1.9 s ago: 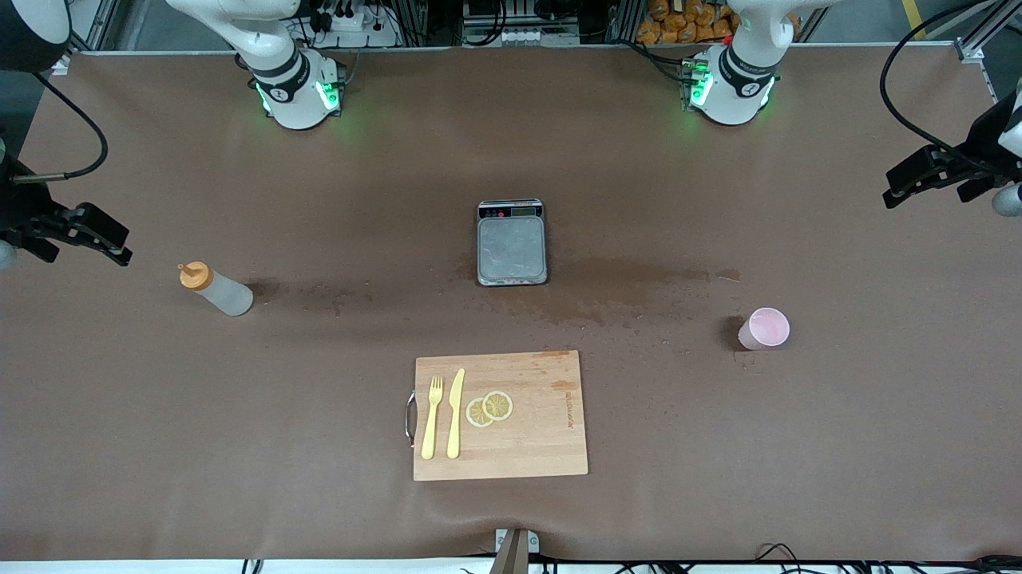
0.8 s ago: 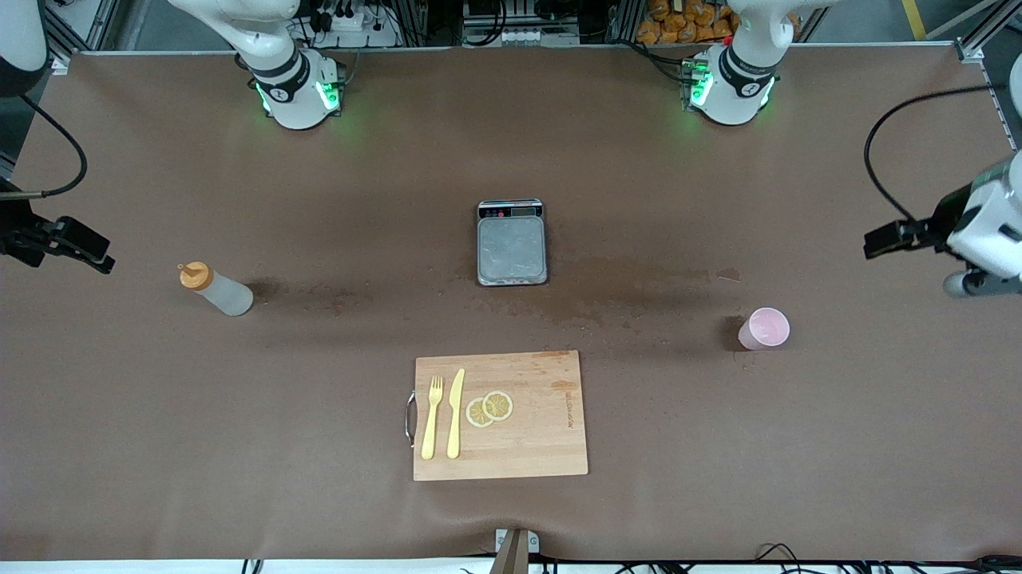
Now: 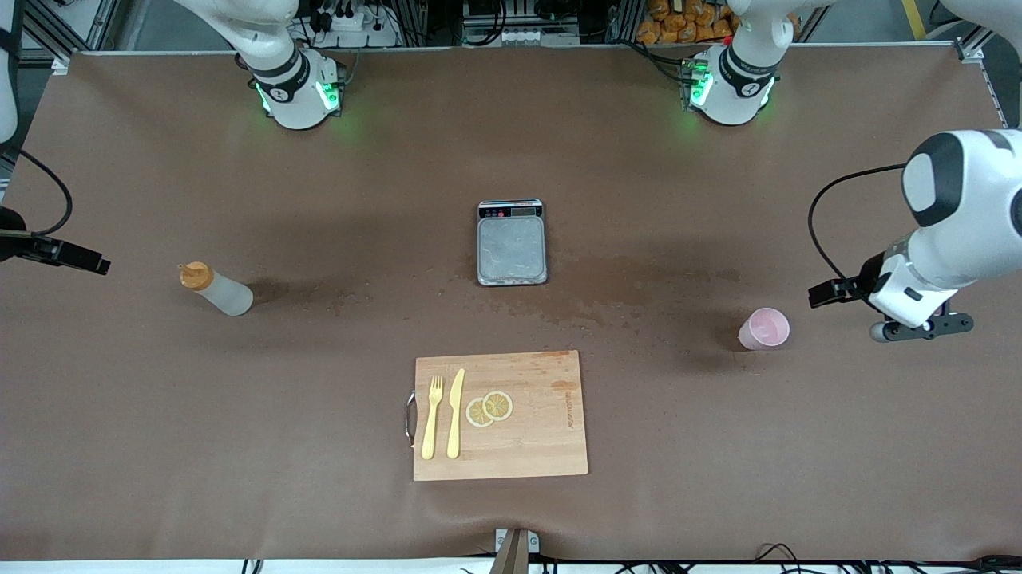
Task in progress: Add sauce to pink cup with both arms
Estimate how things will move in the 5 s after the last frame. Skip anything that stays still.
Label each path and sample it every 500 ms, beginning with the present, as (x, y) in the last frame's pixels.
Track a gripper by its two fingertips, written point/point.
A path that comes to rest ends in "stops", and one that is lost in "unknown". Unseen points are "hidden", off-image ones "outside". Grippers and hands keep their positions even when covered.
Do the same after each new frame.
pink cup: (763, 330) (763, 330) (763, 330) (763, 330) (764, 330) (764, 329) (765, 328) (763, 334) (719, 329) (656, 310) (588, 278)
robot's left gripper: (814, 304)/(863, 297) (790, 320)/(835, 314) (782, 325)/(825, 319) (772, 323)/(812, 317) (769, 326)/(797, 322) (777, 325)/(779, 325) (779, 328)/(781, 327) (781, 336)/(783, 335) (735, 329)/(737, 329) (672, 309)/(674, 308) (598, 272)/(600, 272)
robot's right gripper: (49, 257)/(105, 268) (71, 253)/(111, 268) (107, 260)/(130, 284) (142, 264)/(163, 291) (162, 272)/(176, 300) (170, 272)/(181, 301) (178, 273)/(181, 307) (197, 270)/(200, 306) (221, 270)/(227, 306) (235, 274)/(239, 296) (233, 277)/(236, 296)

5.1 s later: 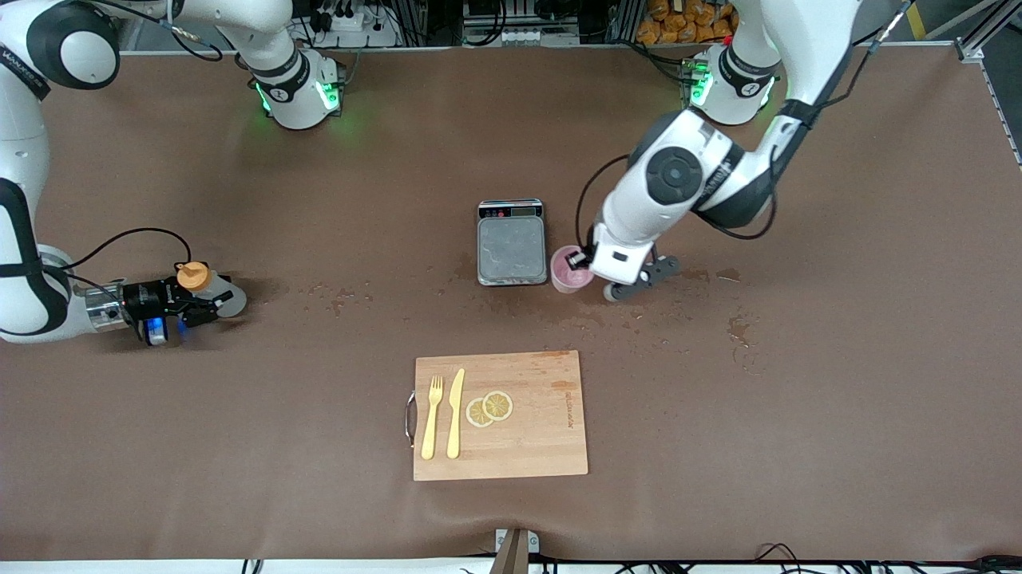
pink cup: (572, 269) (529, 244) (512, 240) stops
sauce bottle with orange cap: (214, 290) (212, 293) (220, 292) (234, 290) (251, 287) (272, 284) (292, 283) (331, 278) (369, 273) (403, 265) (424, 256)
robot's left gripper: (583, 263)/(584, 262) (540, 235)/(542, 234) (522, 227)/(524, 227) (525, 233)/(527, 233) (525, 238)/(527, 238) (513, 250)/(538, 239) (571, 280)/(613, 257) (698, 304)/(748, 281) (775, 294)/(829, 276) (855, 247)/(917, 238) (871, 206)/(935, 199)
robot's right gripper: (233, 277)/(235, 292) (233, 279)/(237, 293) (240, 275)/(247, 291) (255, 271)/(264, 288) (269, 266)/(278, 283) (285, 262)/(294, 279) (298, 261)/(306, 278) (341, 257)/(346, 274) (366, 252)/(368, 269) (396, 244)/(396, 260) (415, 235)/(414, 250)

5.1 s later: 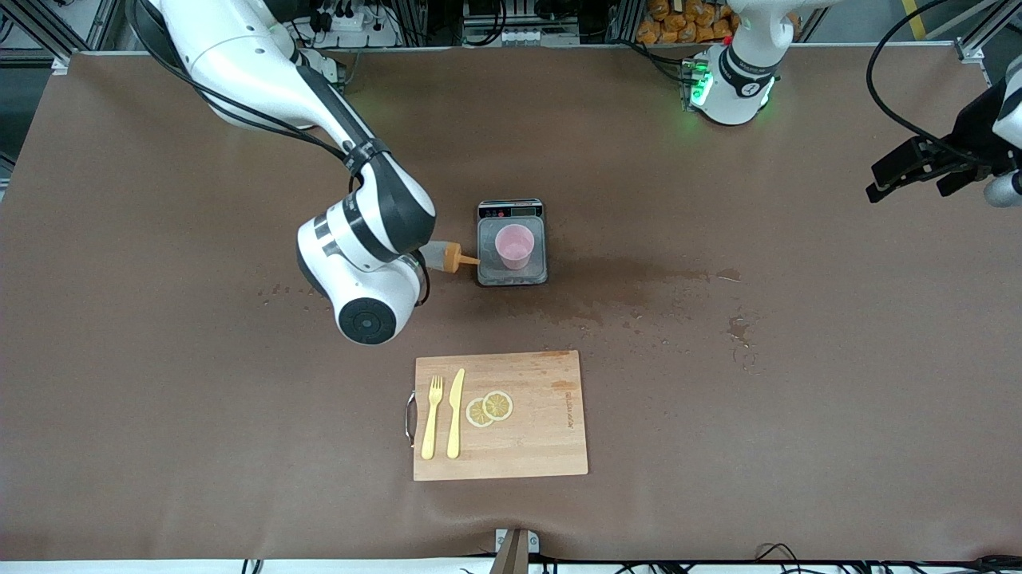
sauce bottle with orange cap: (428, 254) (445, 243) (458, 229) (458, 225) (450, 228) (391, 233) (331, 238) (268, 244) (212, 251) (206, 261) (216, 264)
robot's left gripper: (872, 197)/(937, 191) (874, 194)/(938, 188) (868, 197)/(932, 190) (866, 200)/(929, 193) (864, 202)/(927, 196) (864, 203)/(926, 196) (863, 204)/(925, 198) (863, 211)/(925, 205) stops
robot's right gripper: (417, 233)/(415, 249) (427, 221)/(425, 236) (437, 210)/(436, 225) (434, 211)/(433, 225) (433, 212)/(431, 226) (415, 217)/(416, 232) (348, 218)/(354, 233) (272, 225)/(283, 239) (227, 235)/(239, 247) (226, 243)/(234, 253) (239, 246)/(247, 254)

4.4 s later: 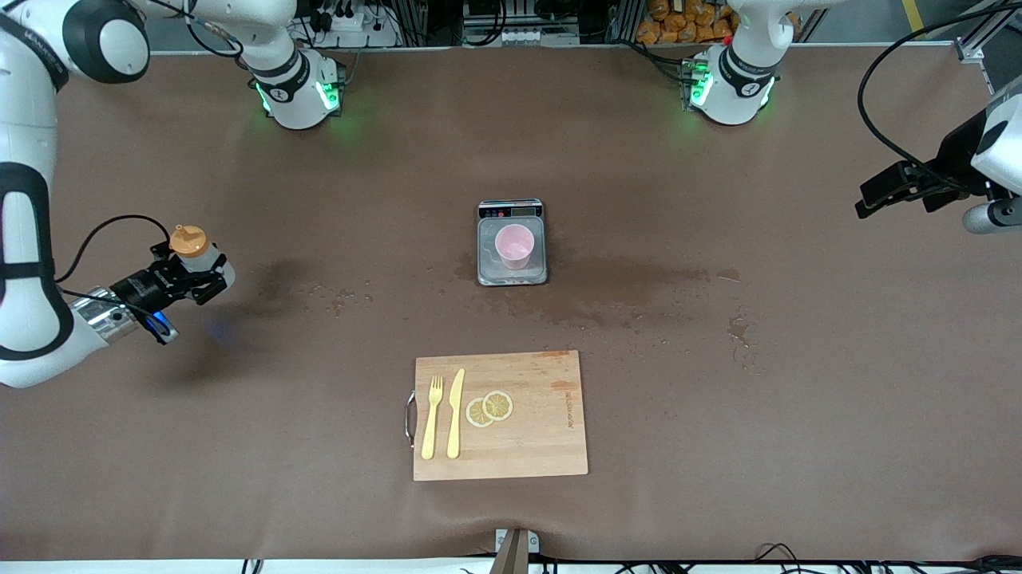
sauce bottle with orange cap: (203, 260) (213, 263) (224, 267) (233, 270) stops
robot's right gripper: (221, 242)/(230, 252) (236, 245)/(245, 253) (245, 250)/(252, 259) (244, 249)/(256, 264) (223, 245)/(246, 272) (199, 245)/(226, 276) (182, 245)/(213, 277) (181, 242)/(221, 273) (131, 264)/(172, 289) (26, 241)/(82, 253) outside/(61, 231)

